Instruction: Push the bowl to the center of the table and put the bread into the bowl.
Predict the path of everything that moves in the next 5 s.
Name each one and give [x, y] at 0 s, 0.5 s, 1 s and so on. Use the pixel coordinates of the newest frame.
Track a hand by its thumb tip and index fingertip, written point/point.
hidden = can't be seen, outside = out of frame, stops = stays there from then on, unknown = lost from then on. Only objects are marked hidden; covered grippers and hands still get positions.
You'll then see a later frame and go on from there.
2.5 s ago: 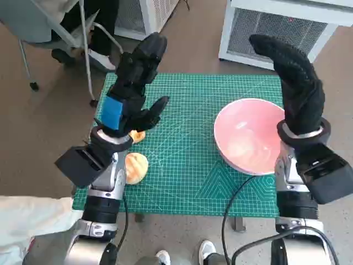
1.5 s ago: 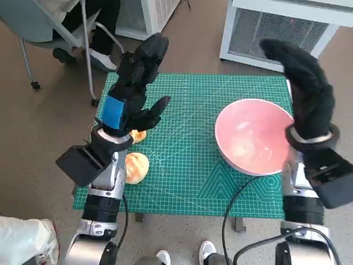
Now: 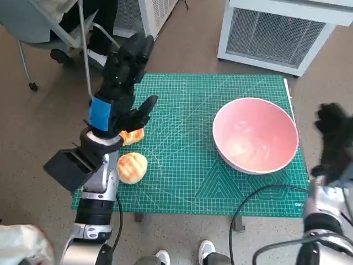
pink bowl: [256, 136] [248, 131] [234, 128] [216, 128] [205, 129] [202, 129] stops
hand on the left: [156, 97]/[151, 37] [147, 100]/[140, 41] [137, 103]/[127, 44] [125, 107]/[111, 50] [121, 110]/[104, 55] [116, 110]/[107, 60] [112, 117]/[119, 76] [118, 125]/[130, 89] [125, 132]/[134, 100] [128, 137]/[136, 107] [129, 139]/[137, 110]
hand on the right: [349, 120]/[325, 107] [321, 109]/[298, 104] [297, 100]/[275, 98] [278, 89]/[257, 90] [264, 78]/[243, 80] [285, 51]/[250, 42] [297, 52]/[247, 22] [290, 68]/[238, 29] [288, 74]/[237, 35] stops

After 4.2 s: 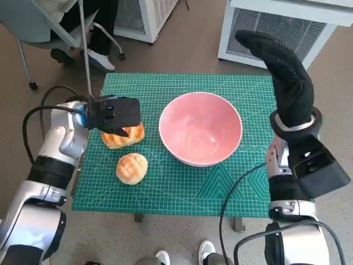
oblong bread loaf: [124, 134] [124, 134] [124, 134] [124, 134] [128, 98] [160, 74] [197, 96] [201, 119] [202, 137] [202, 140] [202, 140]
hand on the left: [127, 135]/[135, 105] [129, 138]/[136, 108] [130, 140]/[137, 112] [131, 142]/[138, 115] [130, 110]/[146, 78] [157, 91]/[180, 58] [192, 110]/[219, 83] [195, 129]/[222, 109] [192, 131]/[223, 103] [161, 138]/[191, 102] [122, 147]/[149, 108]
hand on the right: [288, 74]/[237, 35] [288, 75]/[238, 36] [288, 75]/[238, 37] [288, 76]/[238, 38] [290, 78]/[241, 38] [294, 78]/[246, 38] [298, 80]/[251, 40] [303, 83]/[256, 44] [305, 86]/[258, 46] [303, 87]/[256, 48] [299, 88]/[253, 49]

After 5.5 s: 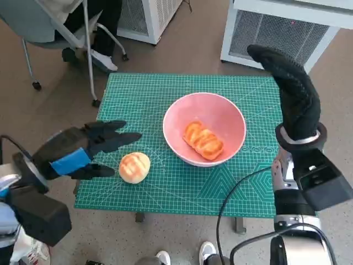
round bread bun: [132, 168] [132, 168] [132, 167] [131, 165] [130, 157] [159, 135] [188, 113] [197, 116] [192, 137] [190, 145] [190, 145]
hand on the left: [114, 172]/[140, 136] [123, 179]/[147, 147] [130, 184]/[153, 156] [130, 179]/[151, 156] [132, 173]/[149, 151] [160, 152]/[180, 130] [187, 130]/[211, 109] [201, 118]/[221, 90] [204, 111]/[217, 71] [194, 95]/[192, 41] [179, 85]/[171, 26]
hand on the right: [296, 88]/[249, 49] [296, 87]/[249, 49] [297, 87]/[248, 49] [298, 87]/[249, 49] [298, 87]/[249, 49] [298, 87]/[249, 48] [298, 86]/[249, 47] [300, 87]/[251, 47] [302, 88]/[253, 48] [302, 85]/[254, 44] [299, 78]/[249, 36]

